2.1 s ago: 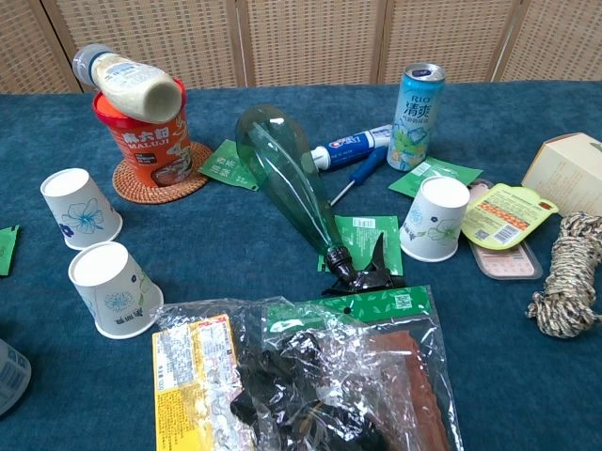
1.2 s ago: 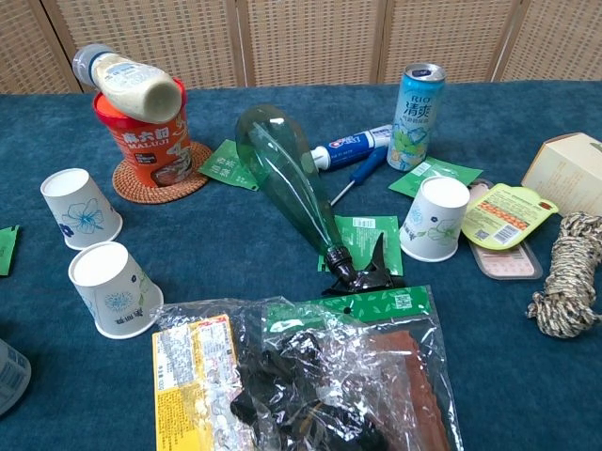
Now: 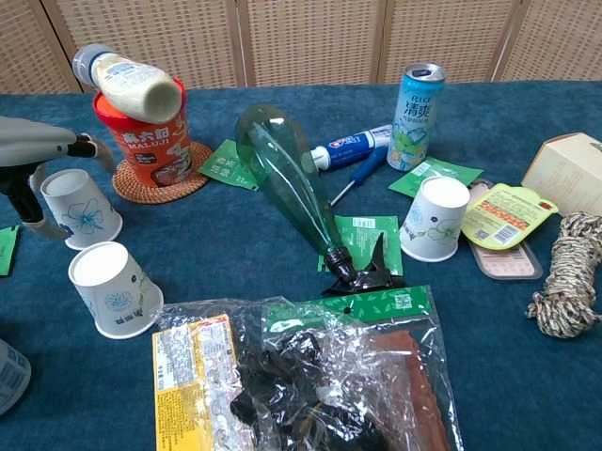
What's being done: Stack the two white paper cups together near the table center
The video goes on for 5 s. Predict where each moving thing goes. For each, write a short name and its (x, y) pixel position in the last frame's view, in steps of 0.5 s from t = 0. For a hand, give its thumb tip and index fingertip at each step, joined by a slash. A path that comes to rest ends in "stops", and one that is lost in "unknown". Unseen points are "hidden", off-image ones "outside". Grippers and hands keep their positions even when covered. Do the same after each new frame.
white paper cup with blue flower: (82, 210) (71, 215) (70, 188) (73, 181) (74, 198) (83, 221) (79, 228) (87, 245) (110, 284) (111, 286) (116, 277)
left robot hand: (66, 235)/(112, 170) (67, 232)/(91, 195) (67, 203)/(90, 166) (65, 196)/(97, 158) (59, 215)/(104, 177) (69, 240)/(112, 200) (65, 248)/(111, 209) (72, 265)/(122, 225) (65, 283)/(149, 221) (62, 299)/(139, 242) (86, 295)/(135, 252)

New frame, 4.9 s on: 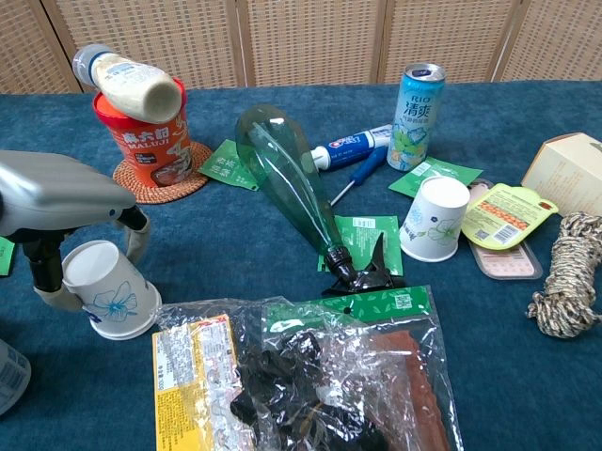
white paper cup with blue flower: (110, 288) (138, 237) (172, 206) (198, 210) (209, 213) stops
white paper cup with floral print: (114, 292) (141, 241) (175, 210) (200, 213) (210, 216) stops
left robot hand: (79, 305)/(131, 263) (113, 254)/(153, 210) (151, 225)/(182, 180) (174, 224)/(203, 176) (182, 223)/(220, 158) (168, 212)/(226, 118) (111, 173)/(196, 47) outside outside outside outside
right robot hand: outside outside outside outside outside outside outside outside outside (600, 254)/(577, 140) (490, 254)/(442, 143)

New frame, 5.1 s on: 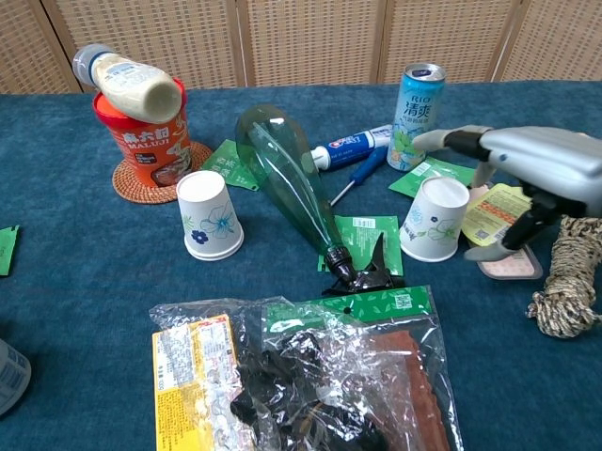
white paper cup with green flower: (435, 219) (435, 219) (441, 221) (429, 201) (364, 163) (293, 150) (247, 149) (209, 145) (199, 160) stops
right robot hand: (468, 255)/(415, 144) (445, 245)/(401, 164) (448, 234)/(420, 195) (437, 216)/(410, 174) (371, 177)/(345, 133) (297, 164)/(272, 122) (248, 164)/(224, 121) (206, 159)/(183, 116) (198, 175)/(171, 133) stops

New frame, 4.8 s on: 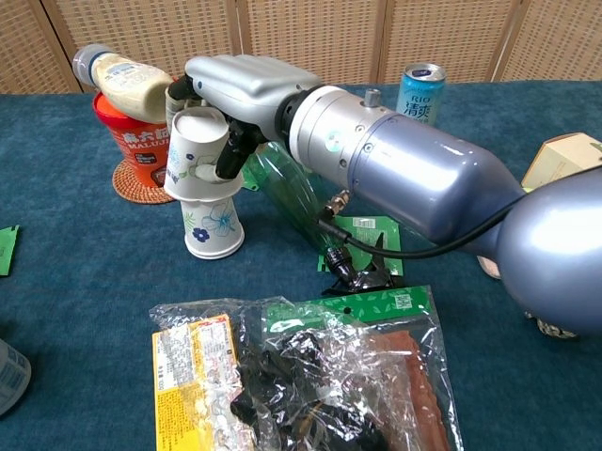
white paper cup with green flower: (201, 155) (195, 160) (203, 198) (202, 199) (201, 199) (201, 199) (204, 205) (206, 210) stops
right robot hand: (198, 171)/(172, 130) (189, 176)/(164, 133) (197, 178)/(158, 111) (234, 157)/(193, 87) (257, 184)/(221, 127) (239, 208)/(206, 153) (236, 228)/(202, 175) (239, 230)/(203, 172) (313, 171)/(268, 73) (462, 137)/(425, 11) outside

